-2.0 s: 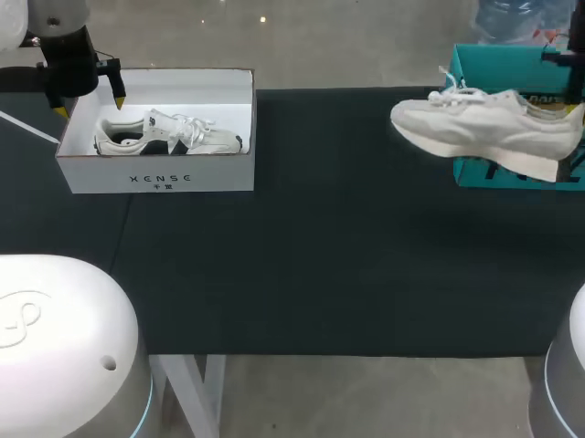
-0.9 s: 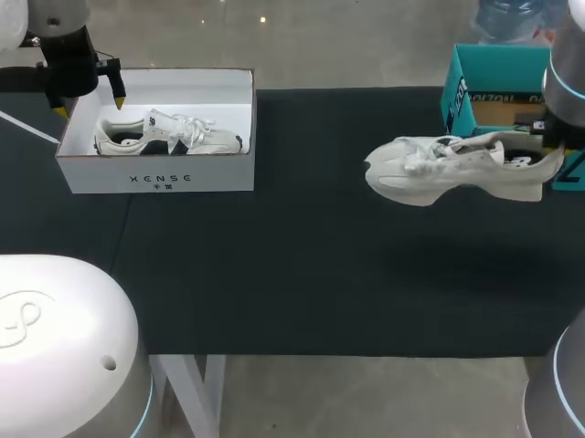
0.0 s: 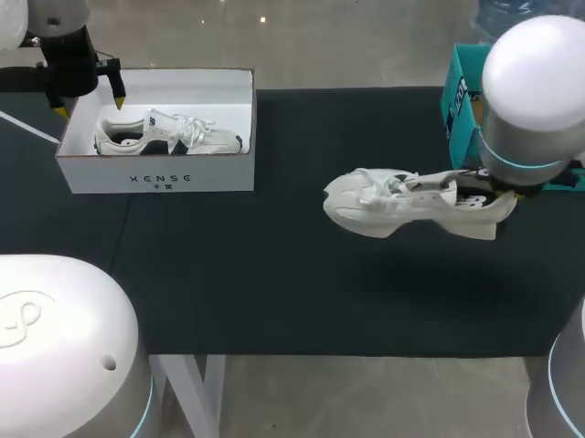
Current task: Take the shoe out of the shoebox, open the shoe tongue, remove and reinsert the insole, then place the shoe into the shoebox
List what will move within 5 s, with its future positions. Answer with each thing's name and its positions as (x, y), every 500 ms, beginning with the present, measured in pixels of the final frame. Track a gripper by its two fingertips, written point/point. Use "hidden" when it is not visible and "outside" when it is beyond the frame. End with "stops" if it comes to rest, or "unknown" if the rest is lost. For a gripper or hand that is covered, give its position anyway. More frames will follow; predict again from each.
white sneaker: (416, 203) (396, 223) (381, 229) stops
robot's right gripper: (509, 190)/(514, 191) (479, 212)/(484, 213) (456, 217)/(460, 218) (450, 218)/(454, 219) (432, 199)/(471, 207) (457, 184)/(504, 195) (456, 179)/(500, 189) (467, 193)/(506, 187) (475, 203)/(500, 181) (504, 214)/(508, 180) (517, 222)/(505, 179)

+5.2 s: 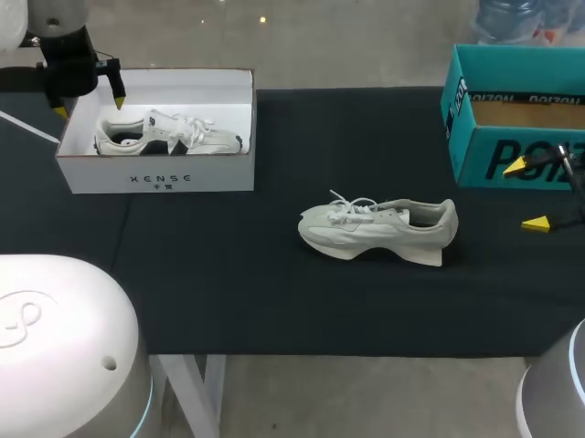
robot's right gripper: (520, 224)/(504, 179) (519, 231)/(493, 191) (519, 255)/(499, 217) (510, 259)/(501, 222) (489, 259)/(492, 222) (477, 252)/(478, 216) (467, 249)/(466, 214) (457, 250)/(456, 215) (447, 250)/(446, 215) (438, 251)/(438, 216) (434, 252)/(433, 217)

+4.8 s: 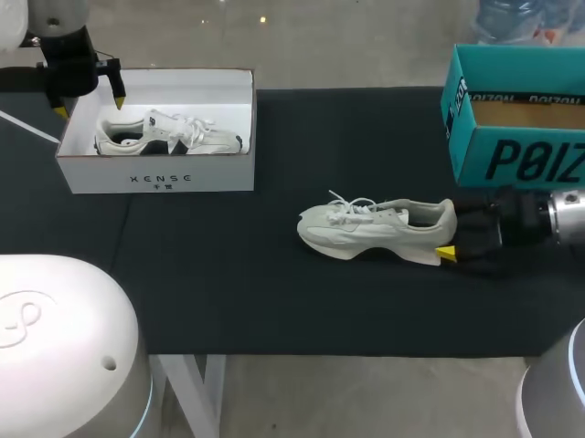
robot's left gripper: (116, 108)/(70, 115) (116, 108)/(70, 115) (116, 108)/(70, 115) (116, 108)/(70, 115) (139, 121)/(94, 128) (193, 153)/(147, 159) (200, 157)/(154, 163) (240, 169)/(193, 175) (250, 165)/(206, 177) (270, 166)/(237, 186) (291, 165)/(276, 187)
robot's right gripper: (436, 252)/(435, 217) (429, 254)/(428, 220) (428, 257)/(427, 226) stops

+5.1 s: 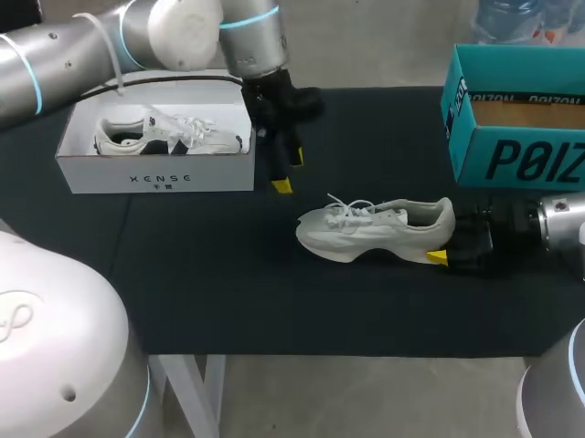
robot's left gripper: (295, 167)/(285, 191) (292, 166)/(302, 195) (284, 170)/(305, 202) (299, 183)/(338, 203) (303, 183)/(345, 201) (338, 190)/(383, 198) (363, 207)/(408, 214) (372, 218)/(406, 224) (379, 214)/(381, 214) (359, 203)/(360, 203) (342, 202)/(363, 203)

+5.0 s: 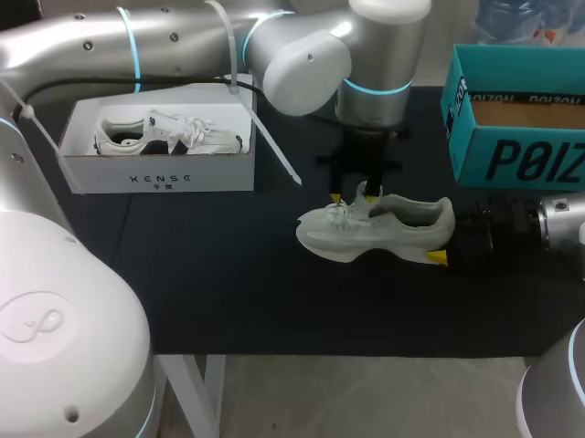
robot's left gripper: (342, 202)/(363, 203) (350, 201)/(387, 204) (359, 198)/(362, 199) (341, 198)/(343, 198) (343, 188)/(365, 190) (348, 194)/(391, 217) (356, 192)/(382, 230) (373, 193)/(376, 233) (397, 203)/(397, 210) (399, 206)/(399, 206) (396, 226)/(396, 226)

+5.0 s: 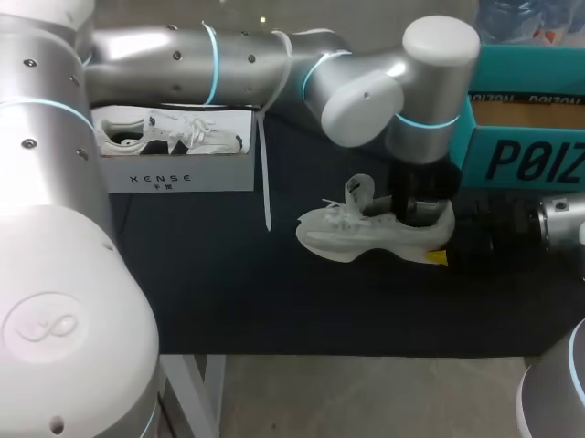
robot's left gripper: (396, 226)/(396, 226) (394, 238)/(394, 238) (393, 239)/(393, 244) (395, 235)/(394, 246) (396, 242)/(395, 244) (393, 244)/(393, 244) (388, 241)/(388, 241) (393, 233)/(393, 233) (398, 217)/(398, 217) (397, 213)/(397, 213) (400, 225)/(400, 225)

